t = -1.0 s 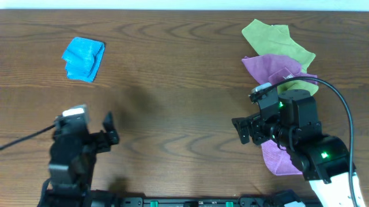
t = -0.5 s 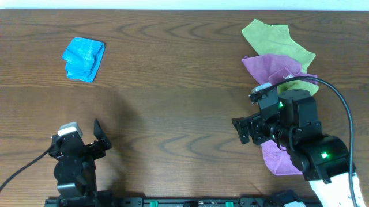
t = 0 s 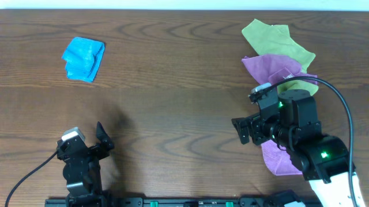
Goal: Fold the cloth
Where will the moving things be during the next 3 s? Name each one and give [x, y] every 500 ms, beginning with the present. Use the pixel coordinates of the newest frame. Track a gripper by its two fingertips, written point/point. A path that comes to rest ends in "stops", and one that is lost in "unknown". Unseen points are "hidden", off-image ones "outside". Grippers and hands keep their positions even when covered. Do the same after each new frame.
robot's right gripper: [232, 121]/[261, 108] [232, 121]/[261, 108] [232, 121]/[261, 108] [242, 109]/[273, 98] [254, 127]/[285, 122] stops

